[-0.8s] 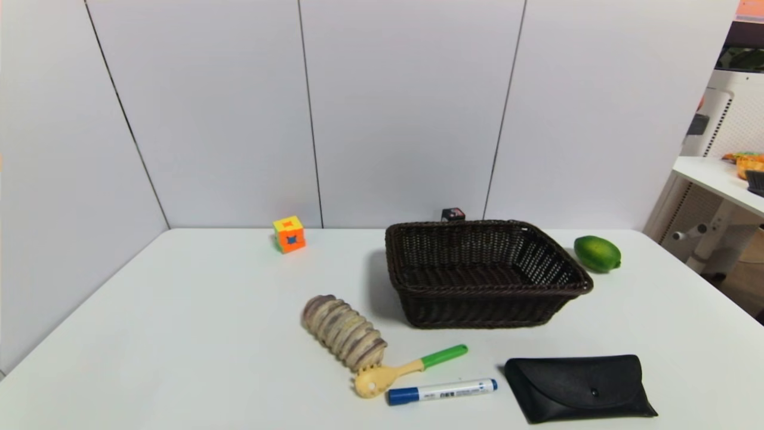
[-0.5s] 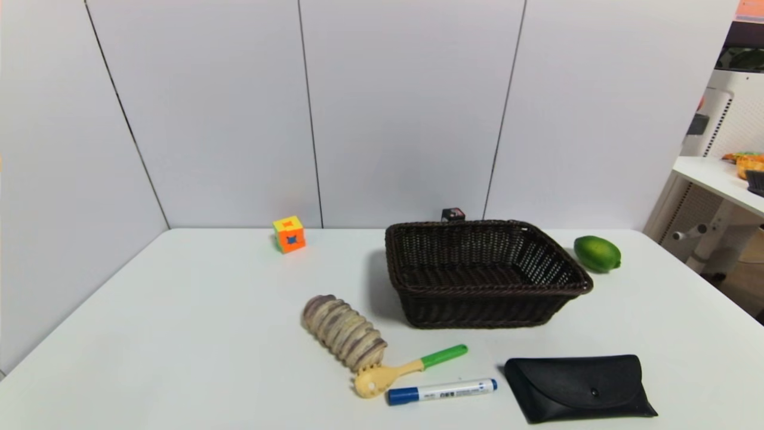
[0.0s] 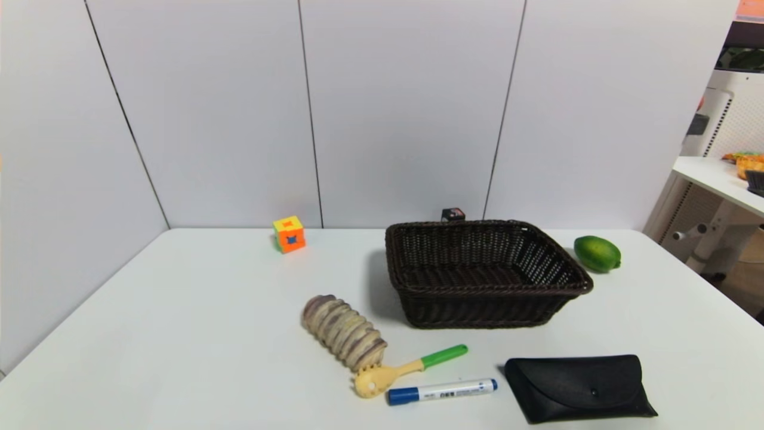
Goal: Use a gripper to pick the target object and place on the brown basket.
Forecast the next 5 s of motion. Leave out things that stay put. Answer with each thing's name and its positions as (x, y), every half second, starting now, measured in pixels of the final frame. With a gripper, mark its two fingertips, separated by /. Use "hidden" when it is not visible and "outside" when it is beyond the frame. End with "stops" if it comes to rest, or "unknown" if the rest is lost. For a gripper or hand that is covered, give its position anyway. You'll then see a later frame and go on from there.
robot's right gripper: outside outside (536, 5)/(595, 9) (457, 132)/(503, 123) (447, 170)/(490, 159) (441, 191)/(483, 180) (433, 199)/(471, 187) (435, 206)/(472, 194) (436, 209)/(473, 198) (439, 218)/(476, 206) (438, 220)/(475, 208)

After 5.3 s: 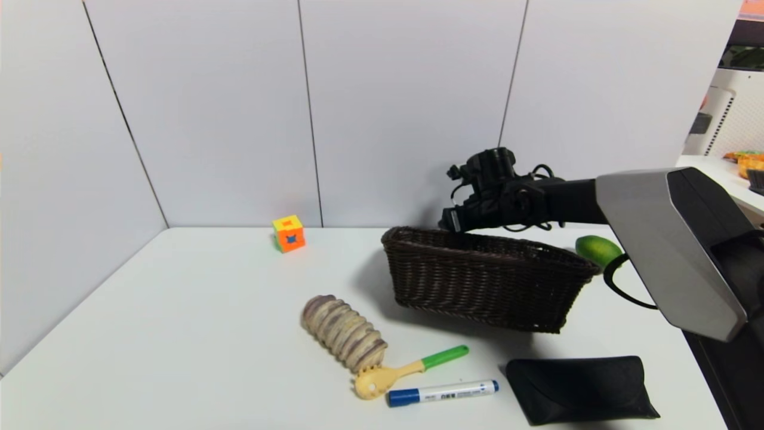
small black box: (450, 229) (453, 214) (456, 199) (475, 206) (494, 212) (505, 224) (479, 254) (486, 288) stops
robot's right gripper: (440, 220)/(470, 209) (448, 215)/(462, 210) (451, 190)/(466, 186) (470, 150)/(488, 145) (518, 162)/(538, 155) (497, 215)/(515, 209) (471, 243)/(487, 236) (467, 229)/(500, 217) (557, 185)/(603, 168) (722, 340)/outside outside

